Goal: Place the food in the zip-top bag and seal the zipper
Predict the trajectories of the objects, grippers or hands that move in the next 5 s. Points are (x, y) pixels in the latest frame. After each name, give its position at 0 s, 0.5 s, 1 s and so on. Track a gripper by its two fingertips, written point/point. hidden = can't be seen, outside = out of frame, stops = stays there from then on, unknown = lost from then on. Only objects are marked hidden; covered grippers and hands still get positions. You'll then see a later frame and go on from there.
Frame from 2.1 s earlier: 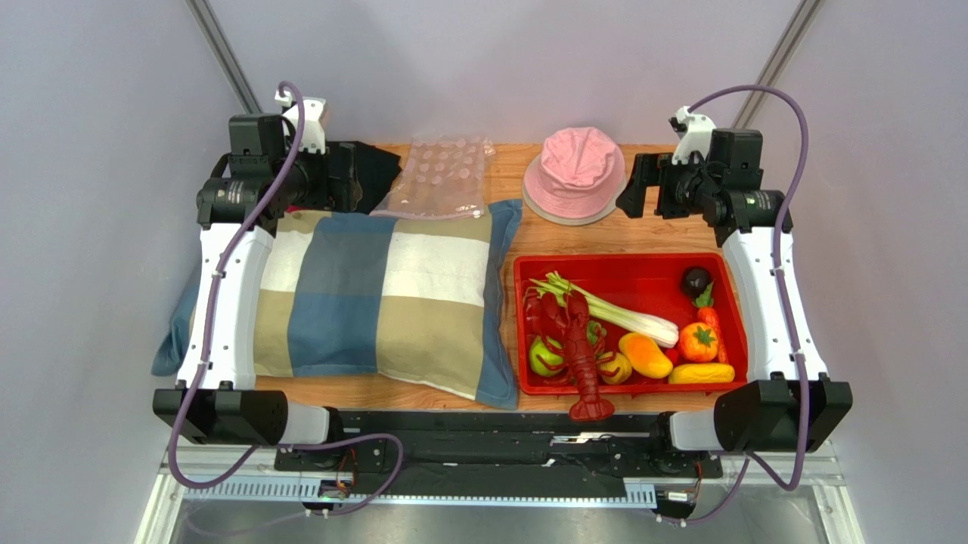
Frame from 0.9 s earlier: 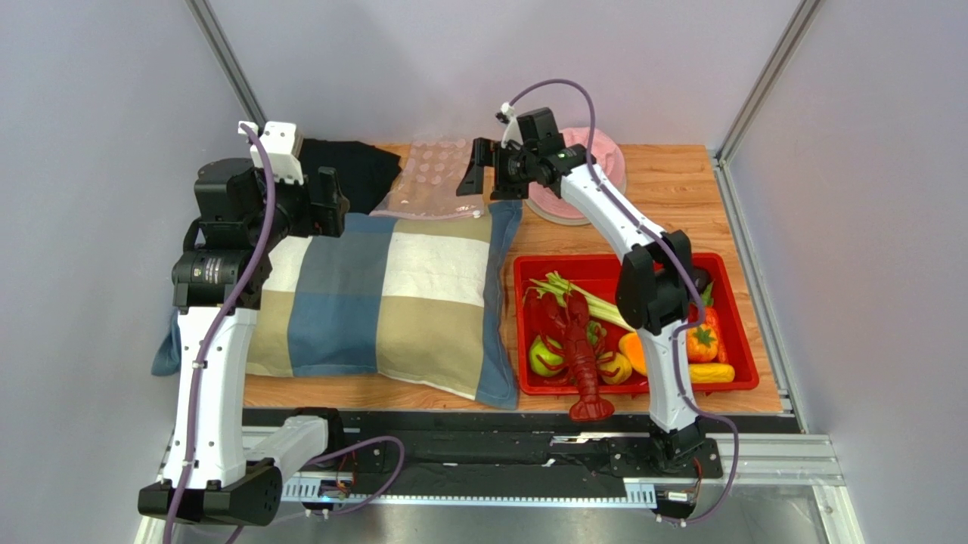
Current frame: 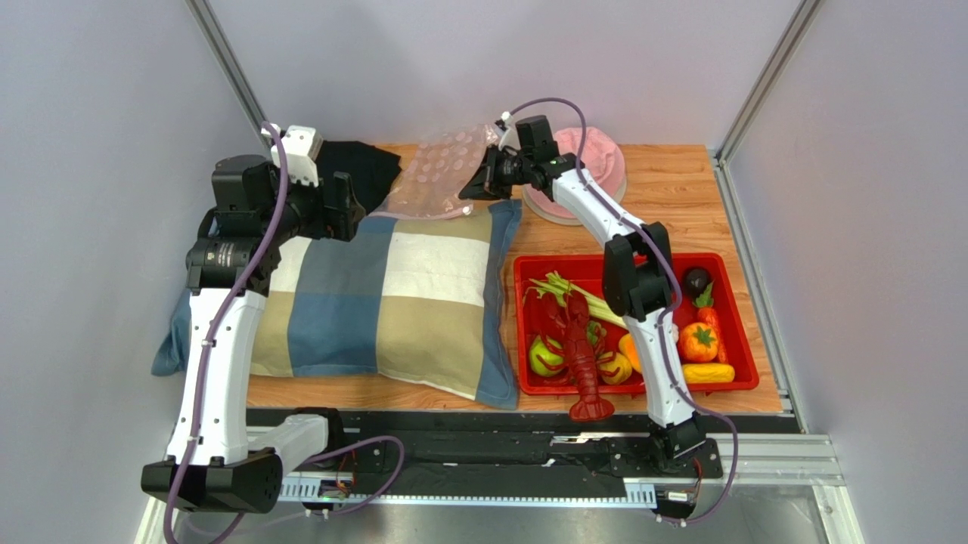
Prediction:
clear zip-top bag: (442, 175) (472, 171) (514, 206) (534, 212) (544, 212) (547, 210) (543, 210) (564, 215) (565, 213) (586, 215) (624, 227)
robot's left gripper: (316, 203)/(361, 210) (355, 171)/(391, 199) (428, 195)/(440, 225) (463, 215)/(467, 238) (477, 217)/(480, 234) (501, 226)/(501, 226) (514, 180)/(514, 180) (554, 202)/(554, 202) (560, 194)/(560, 194) (544, 209)/(544, 209) (570, 219)/(570, 219)
robot's right gripper: (464, 193)/(464, 193) (500, 154)/(500, 154) (525, 187)/(525, 187) (531, 201)/(531, 201) (528, 205)/(528, 205) (532, 201)/(540, 204) (564, 195)/(582, 195) (550, 206)/(573, 200) (567, 210)/(583, 206) (637, 202)/(637, 202) (643, 207)/(643, 207)

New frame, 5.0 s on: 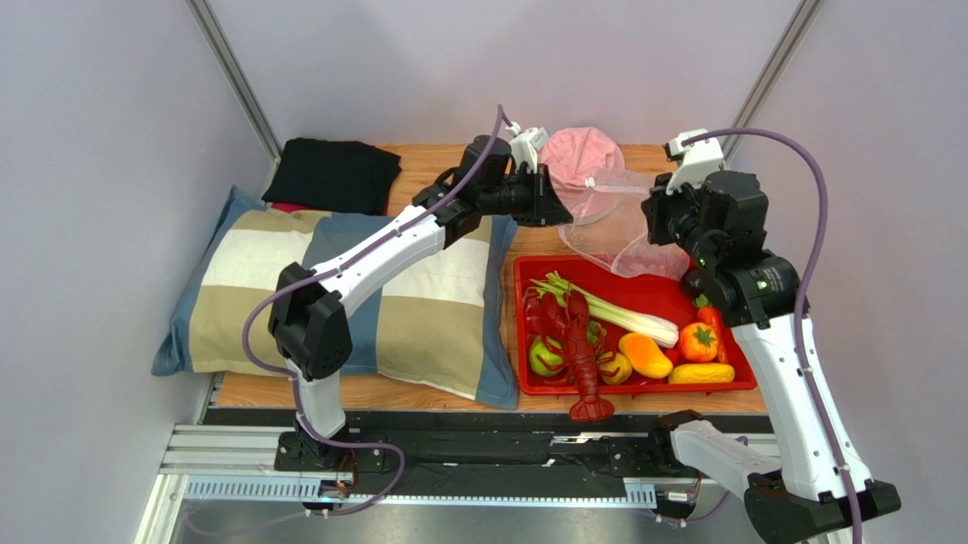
clear zip-top bag: (625, 227) (614, 234) (614, 236) (614, 230) (615, 230) (616, 230) (616, 229) (618, 226) (623, 215) (623, 206) (622, 199)
red toy lobster: (575, 349) (575, 349) (575, 349) (575, 349) (575, 349) (575, 349) (574, 348) (568, 338) (543, 310) (522, 244) (521, 145)
green apple: (546, 357) (546, 357) (546, 357) (546, 357) (546, 357) (546, 357) (546, 357) (546, 357) (544, 355) (543, 337) (543, 337)
robot's left gripper: (570, 217)/(570, 217) (515, 252)/(538, 257) (516, 284)/(530, 305) (526, 298)/(553, 293) (536, 318)/(563, 305) (540, 321)/(564, 308) (549, 320)/(559, 314) (546, 296)/(554, 290) (516, 274)/(523, 269) (500, 219)/(506, 216) (489, 120)/(496, 117)
robot's right gripper: (645, 205)/(645, 205) (621, 216)/(621, 216) (617, 217)/(617, 217) (618, 212)/(618, 212) (618, 211)/(618, 211) (618, 210)/(618, 210) (618, 211)/(618, 211) (619, 205)/(619, 205) (629, 194)/(629, 194) (636, 184)/(636, 184) (630, 181)/(630, 181)

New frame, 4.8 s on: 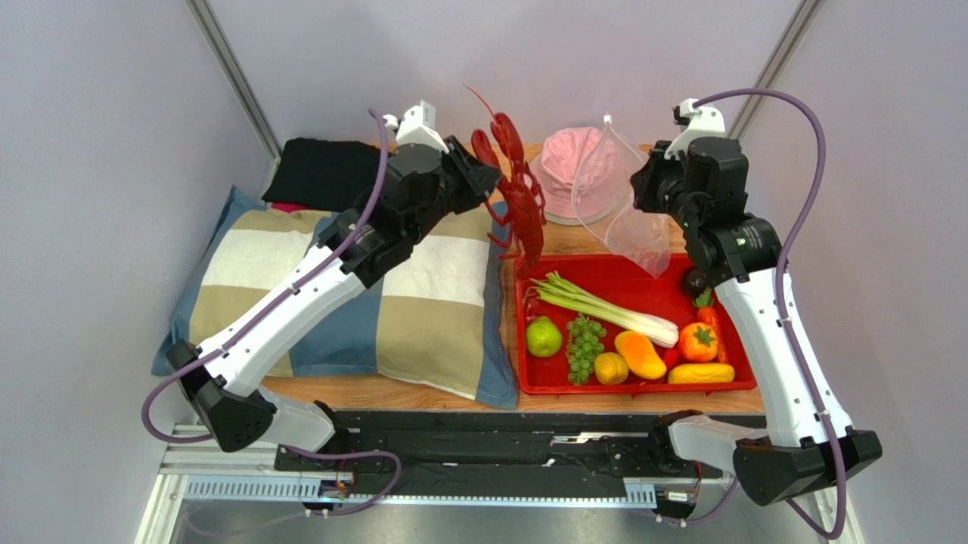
clear zip-top bag: (623, 199) (622, 199) (619, 196) (605, 193) (594, 193) (580, 191) (572, 192) (568, 201) (562, 212) (559, 234) (554, 234)
red toy lobster: (516, 189) (528, 94) (546, 71) (552, 83) (554, 99) (554, 107) (561, 142) (567, 176) (563, 195) (558, 223) (558, 228)
robot's left gripper: (491, 173)/(499, 170) (497, 79)/(504, 75) (507, 46)/(514, 41) (519, 63)/(526, 58) (527, 86)/(534, 81) (533, 91)/(540, 88) (546, 130)/(553, 128) (553, 161)/(560, 161) (547, 173)/(554, 172) (545, 205)/(551, 204) (547, 215)/(552, 214)
robot's right gripper: (635, 178)/(635, 178) (626, 176)/(626, 176) (618, 168)/(618, 168) (603, 156)/(603, 156) (593, 147)/(593, 147) (582, 142)/(582, 142) (573, 130)/(573, 130) (569, 133)/(569, 133) (565, 141)/(565, 141) (547, 167)/(547, 167) (533, 186)/(533, 186)

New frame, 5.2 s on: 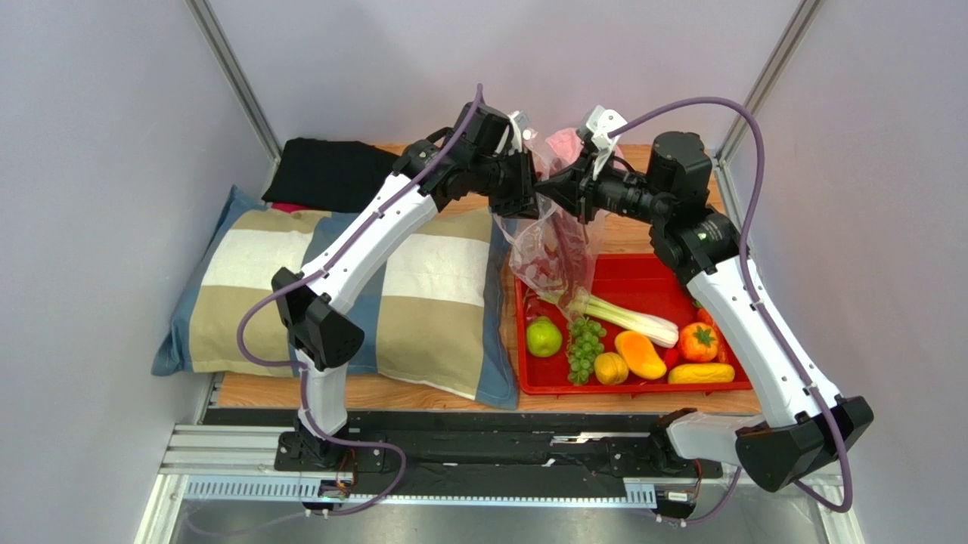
clear zip-top bag: (552, 234) (531, 236) (562, 211) (621, 189) (649, 190) (665, 185) (659, 188) (670, 184) (661, 188) (649, 197) (646, 186)
red toy lobster: (558, 231) (542, 234) (569, 220) (632, 198) (655, 206) (674, 197) (664, 203) (678, 196) (666, 203) (651, 209) (652, 196)
celery stalk: (608, 310) (608, 310) (608, 310) (608, 310) (608, 310) (608, 310) (609, 312) (608, 310) (607, 286) (579, 289) (531, 274)
robot's left gripper: (547, 216)/(552, 215) (531, 196)/(563, 192) (502, 147)/(537, 154) (494, 227)/(522, 243) (577, 265)/(568, 307) (586, 277)/(568, 311) (579, 290)/(558, 320) (566, 302)/(565, 303) (569, 277)/(569, 277) (543, 259)/(543, 259) (489, 256)/(489, 256)
robot's right gripper: (536, 186)/(536, 186) (556, 172)/(556, 172) (580, 160)/(580, 160) (650, 139)/(650, 139) (689, 136)/(689, 136) (696, 135)/(696, 135) (703, 136)/(703, 136) (705, 136)/(705, 136) (701, 136)/(701, 136) (699, 134)/(699, 134) (688, 129)/(688, 129)

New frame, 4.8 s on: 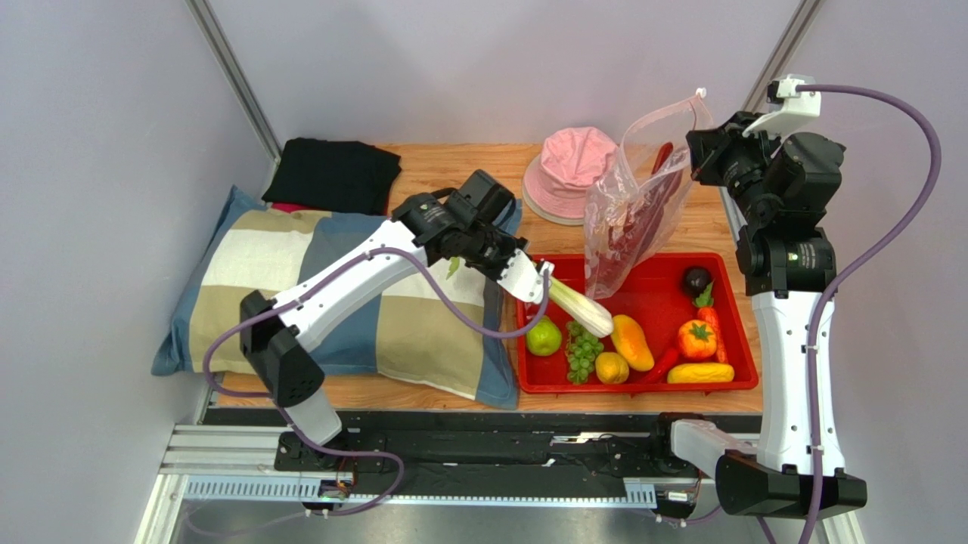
clear zip-top bag: (641, 196) (652, 174) (618, 201) (600, 210) (583, 215) (574, 224) (578, 236) (599, 239) (596, 240) (594, 246) (570, 236)
red toy lobster: (643, 209) (664, 182) (618, 216) (598, 226) (588, 237) (579, 252) (575, 263) (596, 265) (591, 267) (586, 275) (565, 258)
celery stalk: (548, 287) (511, 259) (484, 103) (499, 107) (510, 123) (526, 151) (542, 172) (557, 186) (565, 205) (574, 222) (563, 223)
robot's left gripper: (511, 261)/(511, 261) (465, 236)/(465, 236) (437, 103)/(437, 103) (448, 82)/(448, 82) (472, 106)/(472, 106) (497, 129)/(497, 129) (517, 155)/(517, 155) (531, 175)/(531, 175) (539, 188)/(539, 188) (544, 213)/(544, 213) (542, 200)/(534, 234)
robot's right gripper: (692, 133)/(692, 133) (678, 130)/(678, 130) (656, 144)/(656, 144) (630, 161)/(630, 161) (611, 166)/(611, 166) (591, 172)/(591, 172) (576, 177)/(576, 177) (574, 177)/(574, 177) (570, 178)/(570, 178) stops

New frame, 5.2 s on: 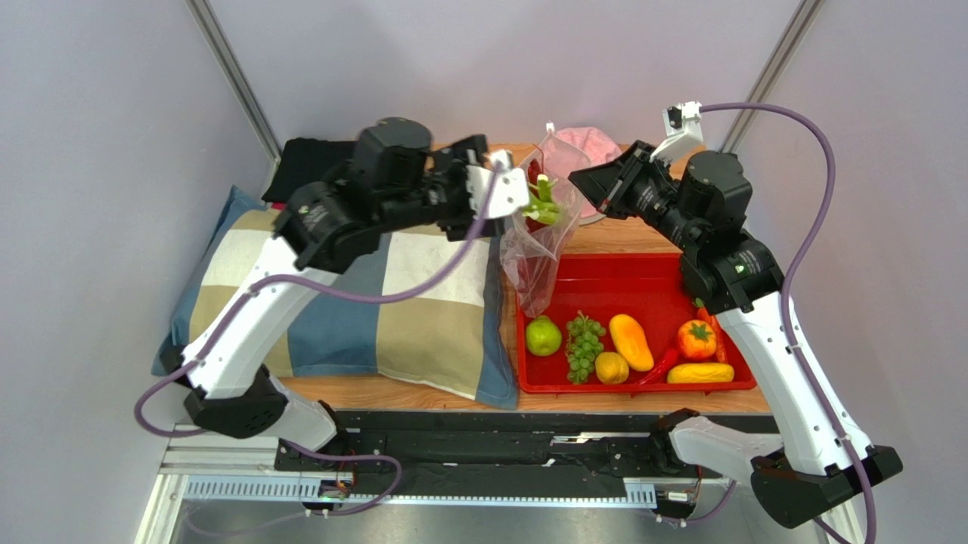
clear zip-top bag: (540, 224) (568, 243) (543, 232) (552, 240) (553, 234) (551, 233) (548, 230) (542, 230) (538, 235) (543, 233) (522, 231)
red toy lobster: (534, 239) (552, 264) (531, 252) (538, 258) (540, 249) (538, 253) (535, 252) (528, 252) (522, 254) (531, 251) (522, 243)
celery stalk: (544, 219) (575, 228) (553, 217) (563, 223) (559, 220) (558, 225) (554, 225) (549, 222) (547, 225) (550, 226) (528, 224)
robot's left gripper: (488, 165)/(499, 213) (483, 187)/(498, 227) (514, 188)/(528, 200) (535, 201)/(541, 206) (545, 245)/(545, 245) (497, 197)/(511, 222) (481, 205)/(498, 212) (500, 201)/(500, 201) (538, 203)/(538, 203) (511, 235)/(511, 235) (489, 198)/(504, 224)
robot's right gripper: (572, 175)/(572, 175) (564, 174)/(564, 174) (561, 171)/(561, 171) (556, 173)/(556, 173) (552, 171)/(552, 171) (555, 170)/(555, 170) (555, 168)/(555, 168) (555, 169)/(555, 169) (549, 169)/(549, 169) stops

